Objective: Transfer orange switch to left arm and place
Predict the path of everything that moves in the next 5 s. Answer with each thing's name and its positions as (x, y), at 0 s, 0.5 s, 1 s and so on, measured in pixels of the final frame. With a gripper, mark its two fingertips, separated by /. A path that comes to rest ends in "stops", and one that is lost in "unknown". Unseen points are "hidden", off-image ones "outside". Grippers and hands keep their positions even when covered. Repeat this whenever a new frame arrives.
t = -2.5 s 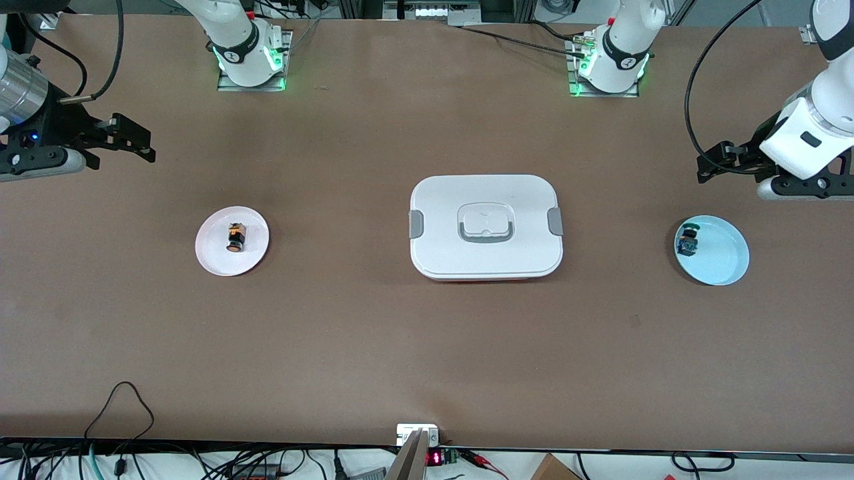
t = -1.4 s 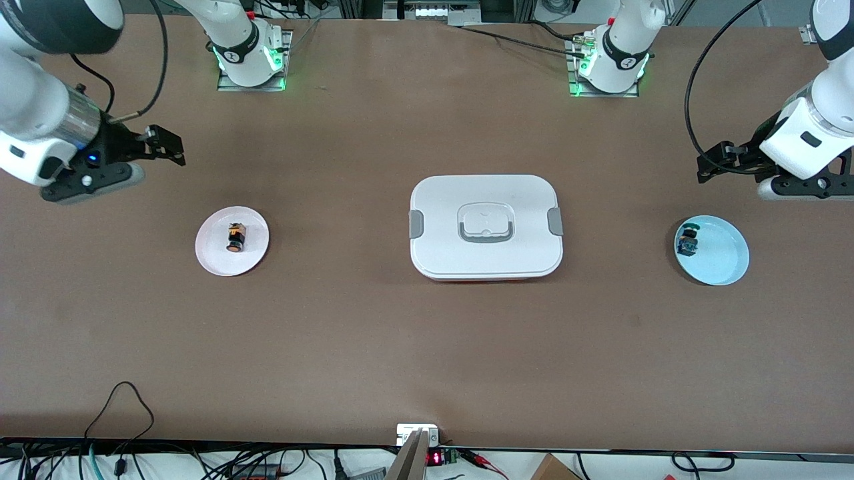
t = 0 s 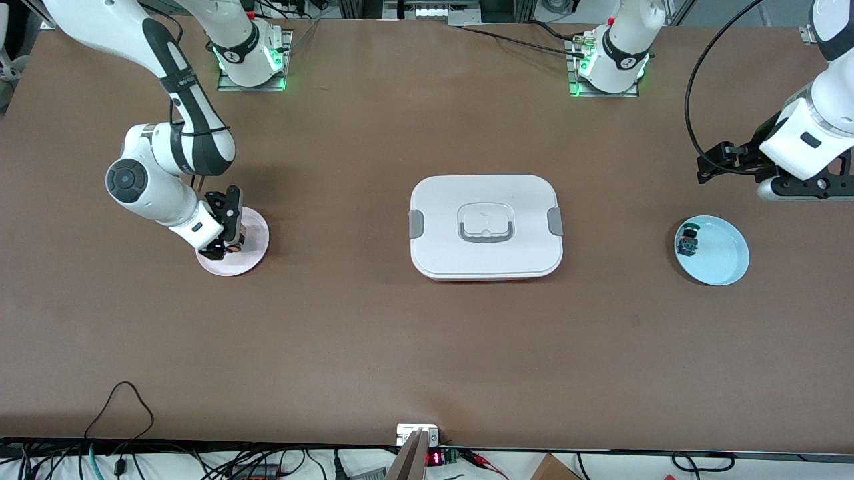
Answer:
robot's right gripper: (227, 252)/(231, 218) (226, 256)/(231, 223) (227, 258)/(232, 225) (230, 259)/(235, 227) (231, 260)/(235, 227) (230, 261)/(236, 228) (222, 263)/(232, 230) (209, 259)/(233, 233) (215, 254)/(244, 235) stops

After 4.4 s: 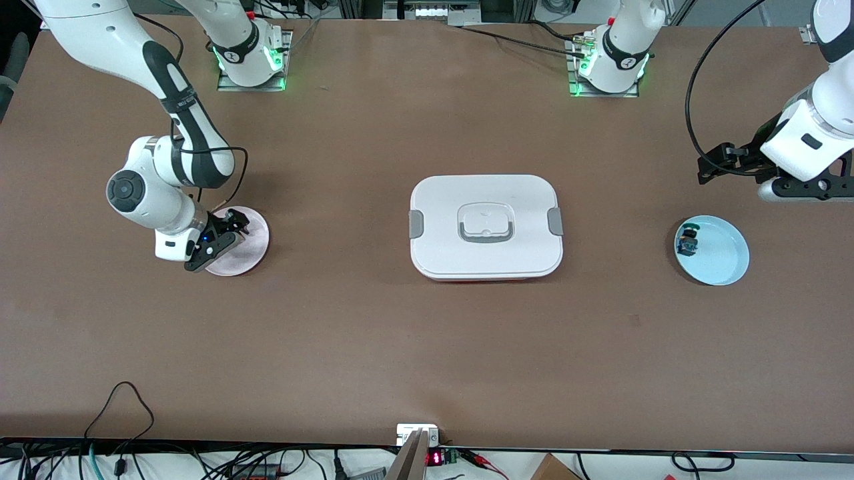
orange and black switch: (235, 237) (235, 237) (235, 237) hidden hidden hidden (468, 172) (490, 180) (514, 188) (521, 183) (520, 184)
robot's left gripper: (702, 179)/(754, 179) (702, 179)/(754, 179) (701, 180)/(753, 179) (701, 180)/(753, 179) (702, 180)/(753, 180) (699, 177)/(751, 177) (645, 155)/(685, 161) (641, 124)/(656, 137) (597, 165)/(597, 171) (560, 187)/(558, 195) (526, 174)/(527, 184)
robot's right gripper: (214, 253)/(243, 233) (214, 253)/(243, 233) (218, 254)/(242, 238) (213, 258)/(235, 241) (252, 256)/(271, 231) (354, 226)/(366, 193) (454, 204)/(469, 165) (511, 202)/(524, 161) (521, 214)/(532, 172) (529, 207)/(540, 164) (529, 208)/(540, 165)

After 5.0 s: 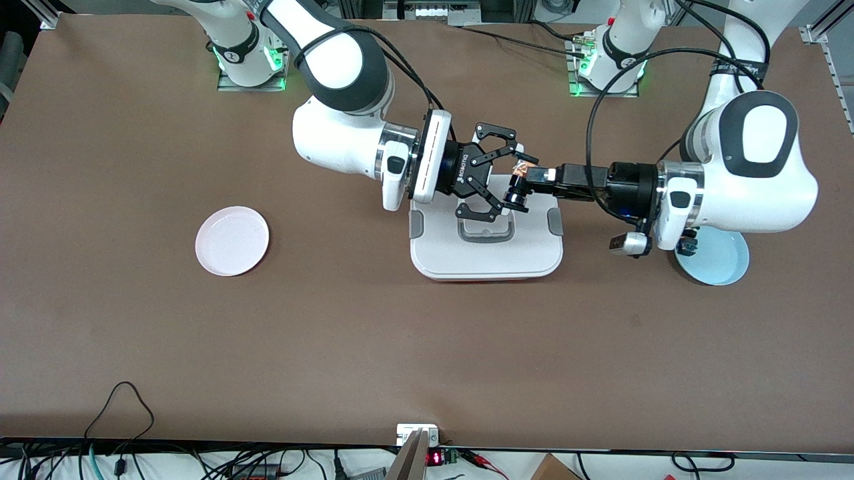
orange and black switch: (520, 184) (520, 184) (522, 185) (523, 189) (536, 194) (562, 204) (624, 211) (693, 218) (738, 247) (733, 256) (726, 255)
robot's left gripper: (527, 174)/(528, 184) (513, 173)/(514, 178) (514, 175)/(515, 178) (516, 178)/(517, 182) (527, 184)/(532, 189) (557, 193)/(566, 200) (605, 198)/(616, 208) (697, 205)/(706, 218) (746, 239)/(752, 252) (737, 249)/(739, 262) (727, 249)/(729, 261)
robot's right gripper: (529, 208)/(540, 165) (529, 209)/(540, 165) (526, 213)/(538, 164) (483, 241)/(494, 182) (374, 240)/(378, 177) (272, 192)/(279, 135) (139, 156)/(167, 112) (103, 169)/(146, 136) (96, 180)/(148, 167) (105, 169)/(158, 160) (116, 158)/(172, 151)

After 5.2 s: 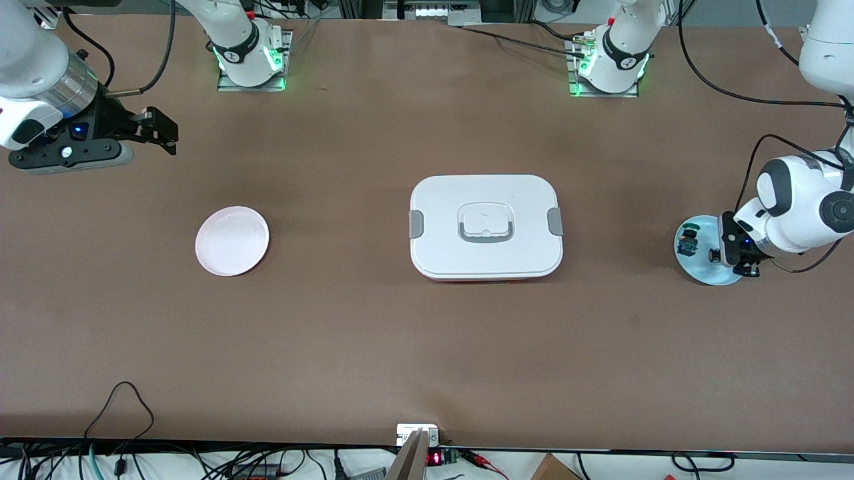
robot's left gripper: (726, 250)/(728, 263) (726, 246)/(727, 270) (754, 228)/(756, 264) (764, 211)/(770, 252) (733, 187)/(752, 228) (688, 180)/(723, 214) (671, 180)/(716, 203) (678, 191)/(730, 196) (697, 185)/(749, 185) stops
robot's right gripper: (115, 158)/(171, 152) (111, 166)/(167, 160) (110, 178)/(166, 172) (111, 179)/(166, 173) (113, 181)/(168, 175) (109, 183)/(164, 178) (108, 183)/(163, 177) (109, 183)/(164, 177) (111, 182)/(165, 177) (116, 179)/(170, 173) (119, 177)/(172, 171)

